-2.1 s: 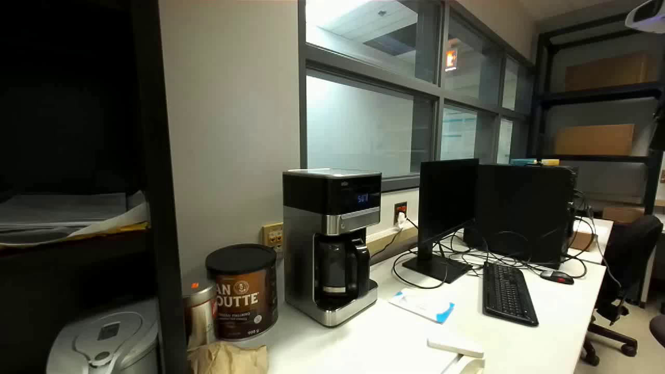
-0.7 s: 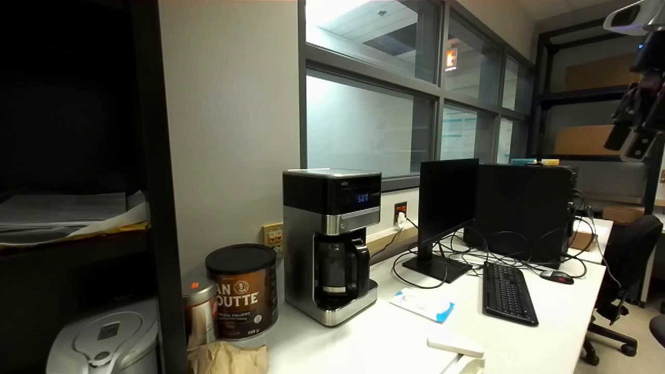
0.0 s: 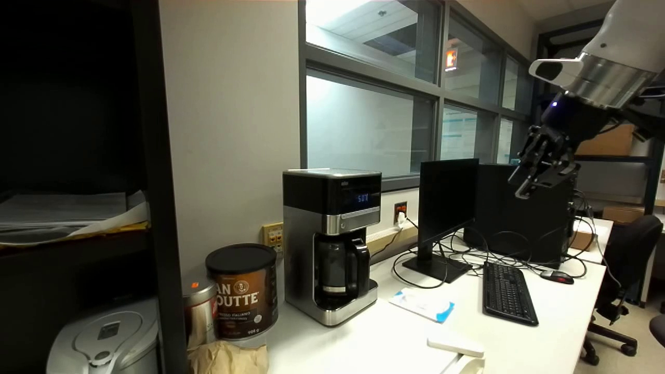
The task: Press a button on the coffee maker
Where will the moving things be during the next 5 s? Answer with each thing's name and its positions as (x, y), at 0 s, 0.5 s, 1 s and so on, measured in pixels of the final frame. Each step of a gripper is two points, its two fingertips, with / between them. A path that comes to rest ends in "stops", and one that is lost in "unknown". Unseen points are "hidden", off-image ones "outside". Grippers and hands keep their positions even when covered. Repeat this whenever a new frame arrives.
gripper: (514, 181)/(521, 195) (465, 186)/(465, 187) (427, 186)/(428, 186) (402, 209)/(402, 209) (384, 222)/(384, 222) (370, 224)/(370, 225) (361, 225)/(361, 225) (354, 229)/(354, 229) (348, 227)/(348, 228) stops

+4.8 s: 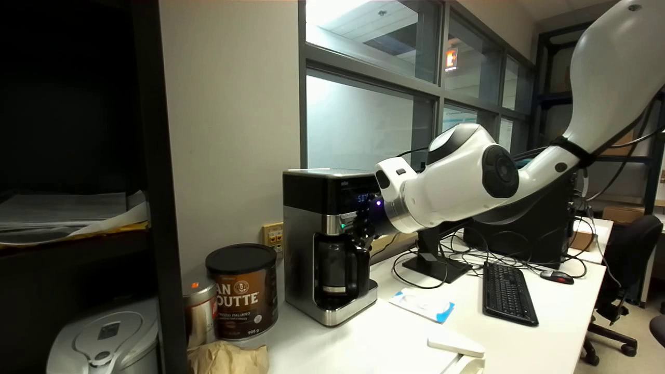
gripper: (346, 229)/(346, 230) (346, 230)/(346, 230) (360, 221)/(360, 221) (378, 206)/(378, 206) (388, 202)/(388, 202) (392, 201)/(391, 202) (392, 204)/(392, 205) (390, 205)/(390, 206) (387, 205)/(387, 206) (383, 207)/(383, 208) (378, 209)/(378, 209)

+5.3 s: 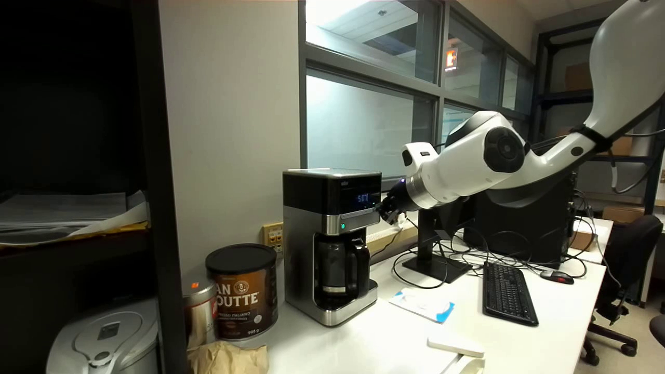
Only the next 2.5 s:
gripper: (377, 209)/(377, 210) (377, 209)/(377, 210) (377, 209)/(377, 210) (375, 211)/(375, 211) (379, 214)/(379, 214) (404, 228)/(404, 229)

